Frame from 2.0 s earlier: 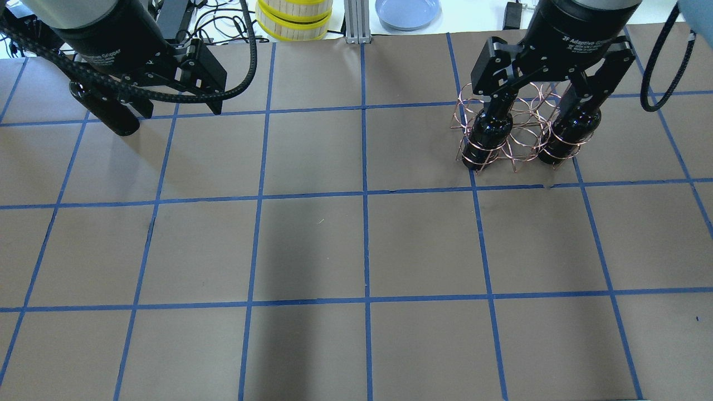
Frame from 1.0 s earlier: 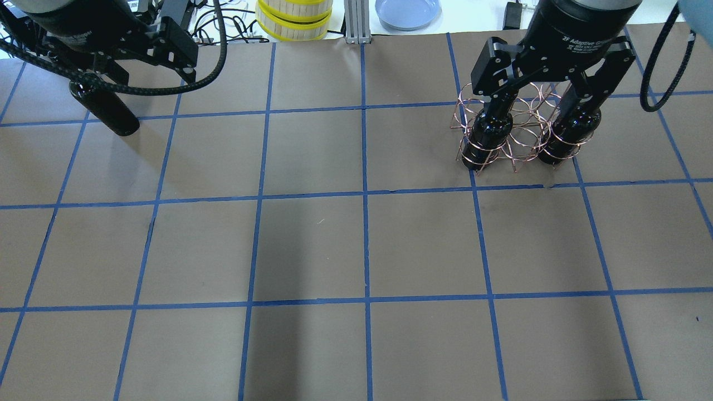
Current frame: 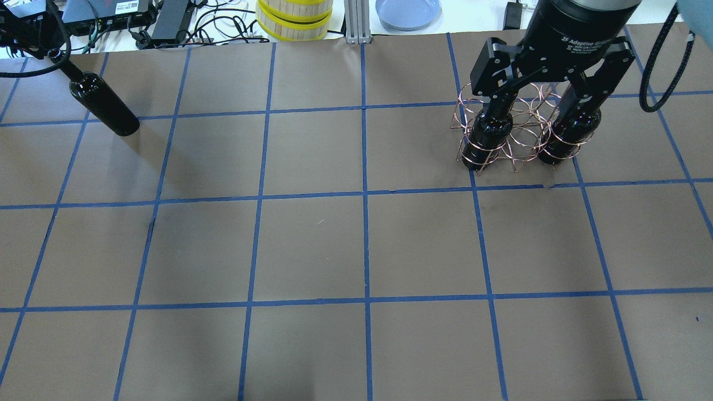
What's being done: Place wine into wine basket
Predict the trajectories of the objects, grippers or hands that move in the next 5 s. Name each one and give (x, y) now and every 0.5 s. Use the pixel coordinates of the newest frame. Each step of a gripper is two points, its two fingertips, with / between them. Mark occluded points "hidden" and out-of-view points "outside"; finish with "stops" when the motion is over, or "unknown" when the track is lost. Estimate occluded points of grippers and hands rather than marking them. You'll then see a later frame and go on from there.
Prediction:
robot's left gripper: outside/(39, 54) outside/(40, 61) (19, 58)/(63, 59) (30, 63)/(69, 63) (41, 67)/(78, 66) (41, 71)/(78, 70) (43, 69)/(78, 67) (48, 65)/(80, 63) (56, 65)/(79, 64) (68, 63)/(84, 62) (70, 62)/(83, 62)

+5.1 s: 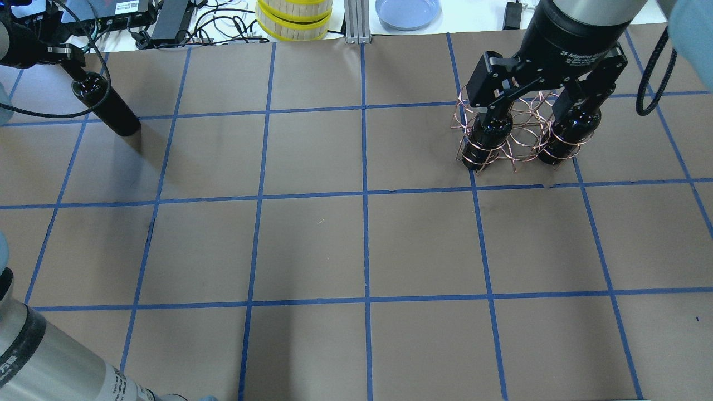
dark wine bottle: (102, 98) (103, 97) (137, 108) (203, 125) (261, 140) (290, 157) (290, 169) stops
robot's left gripper: (70, 62)/(83, 62) (70, 57)/(83, 57) (107, 68)/(121, 66) (164, 86)/(179, 82) (247, 97)/(264, 94) (273, 116)/(289, 114) (271, 130)/(287, 128) stops

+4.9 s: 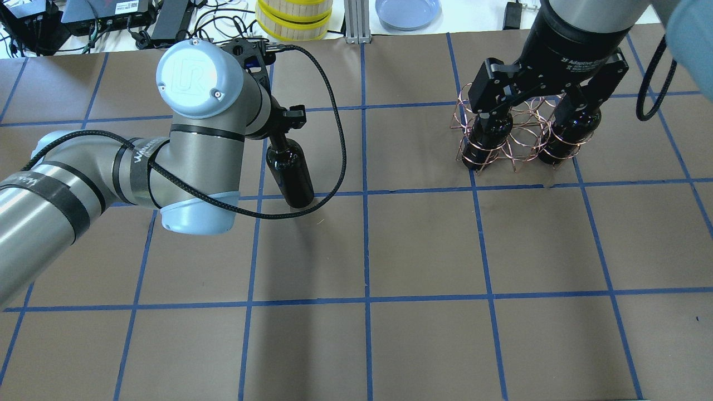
robot's left gripper: (271, 130)/(286, 127) (272, 131)/(287, 129) (272, 132)/(287, 130) (273, 133)/(288, 131) (271, 135)/(287, 133) (253, 140)/(299, 132) (236, 125)/(286, 118) (179, 93)/(235, 86) (145, 104)/(203, 94) (103, 119)/(168, 120) (80, 116)/(146, 117)
robot's right gripper: (486, 126)/(554, 121) (486, 126)/(554, 121) (487, 126)/(554, 121) (487, 126)/(555, 121) (487, 130)/(555, 125) (487, 131)/(554, 126) (486, 132)/(553, 126) (485, 124)/(552, 119) (482, 122)/(548, 117) (482, 119)/(548, 114) (458, 107)/(524, 108)

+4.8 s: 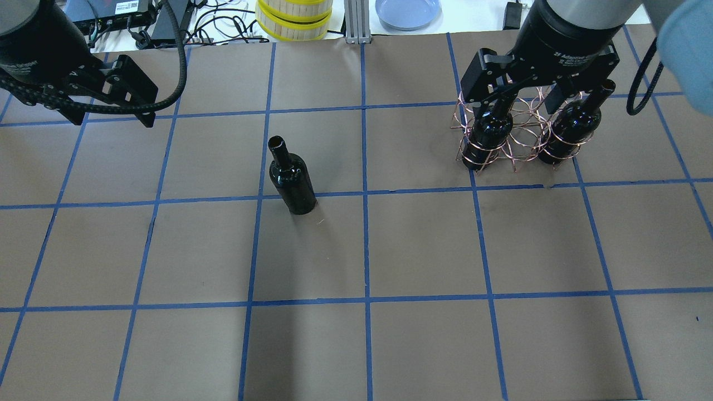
dark wine bottle: (291, 178) (291, 178) (291, 178) (291, 178) (291, 178) (293, 176) (297, 171) (301, 166) (335, 155) (421, 134) (516, 119)
robot's left gripper: (86, 120)/(151, 122) (71, 102)/(137, 102) (66, 99)/(133, 100) (59, 101)/(126, 101) (61, 105)/(128, 105) (64, 109)/(130, 109) stops
robot's right gripper: (476, 114)/(543, 110) (397, 89)/(459, 99) (302, 97)/(357, 113) (261, 133)/(311, 147) (255, 139)/(302, 147) (256, 141)/(302, 143) (268, 146)/(294, 147) (273, 147)/(290, 147) (312, 119)/(331, 119) (411, 80)/(434, 80) (521, 65)/(545, 61)

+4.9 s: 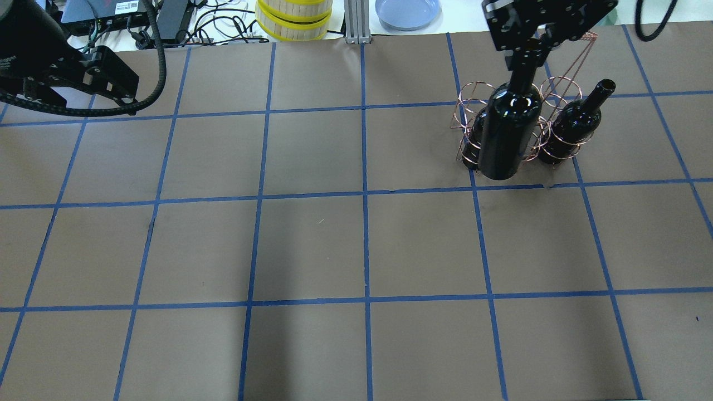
dark wine bottle: (511, 120) (561, 109) (560, 98) (552, 89) (547, 95) (542, 101) (538, 108) (533, 117) (532, 122) stops
robot's left gripper: (67, 110)/(133, 110) (71, 111)/(137, 110) (103, 116)/(168, 107) (135, 101)/(200, 89) (143, 77)/(207, 65) (158, 102)/(220, 93) (154, 119)/(216, 115) (158, 134)/(219, 130) (158, 127)/(219, 123) (157, 118)/(217, 114) (158, 119)/(218, 115)
robot's right gripper: (511, 66)/(535, 63) (577, 53)/(600, 48) (582, 41)/(603, 36) (564, 40)/(583, 36) (560, 48)/(578, 43) (557, 58)/(574, 52) (547, 66)/(563, 61) (539, 80)/(555, 74) (536, 88)/(551, 82) (538, 81)/(556, 74) (540, 66)/(587, 48)

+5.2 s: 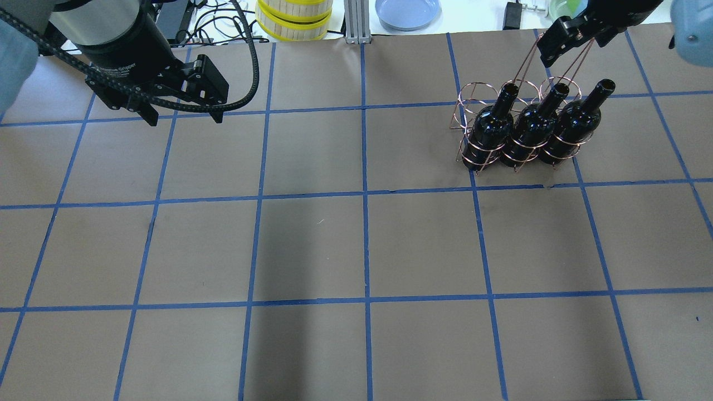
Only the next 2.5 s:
robot's right gripper: (548, 62)/(599, 43) (568, 79)/(631, 64) (549, 93)/(615, 86) (482, 109)/(547, 104) stops

